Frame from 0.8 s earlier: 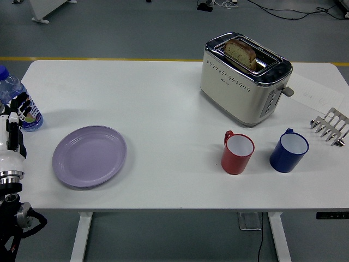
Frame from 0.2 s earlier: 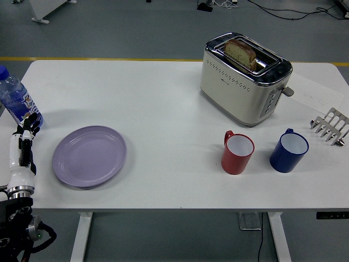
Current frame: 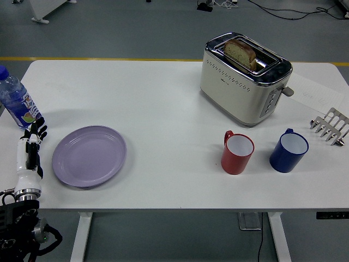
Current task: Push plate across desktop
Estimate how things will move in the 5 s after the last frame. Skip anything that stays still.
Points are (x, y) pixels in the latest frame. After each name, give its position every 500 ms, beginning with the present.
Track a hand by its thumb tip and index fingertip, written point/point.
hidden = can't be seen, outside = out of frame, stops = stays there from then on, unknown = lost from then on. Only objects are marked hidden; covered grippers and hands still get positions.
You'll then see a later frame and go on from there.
purple plate: (89, 157) (89, 157) (93, 156) (98, 154) (105, 153) (118, 153) (135, 158) (149, 162) (161, 164) (171, 165) (171, 165)
black and white robot hand: (34, 124)/(42, 118) (39, 127)/(46, 121) (48, 123)/(56, 117) (55, 123)/(64, 117) (64, 123)/(73, 117) (79, 125)/(88, 119) (100, 126)/(109, 121) (116, 128)/(127, 122) (130, 128)/(140, 123) (141, 128)/(151, 124) (129, 117)/(139, 112)

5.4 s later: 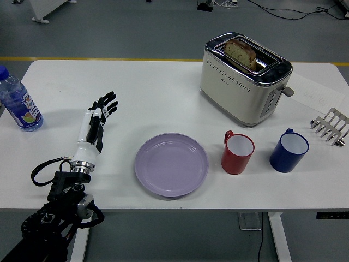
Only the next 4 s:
black and white robot hand: (102, 99)/(112, 93) (37, 105)/(53, 101) (10, 117)/(29, 113) (2, 126)/(22, 121) (1, 124)/(22, 120) (2, 125)/(22, 121) (3, 127)/(24, 123) (5, 128)/(26, 124) (7, 129)/(27, 126)

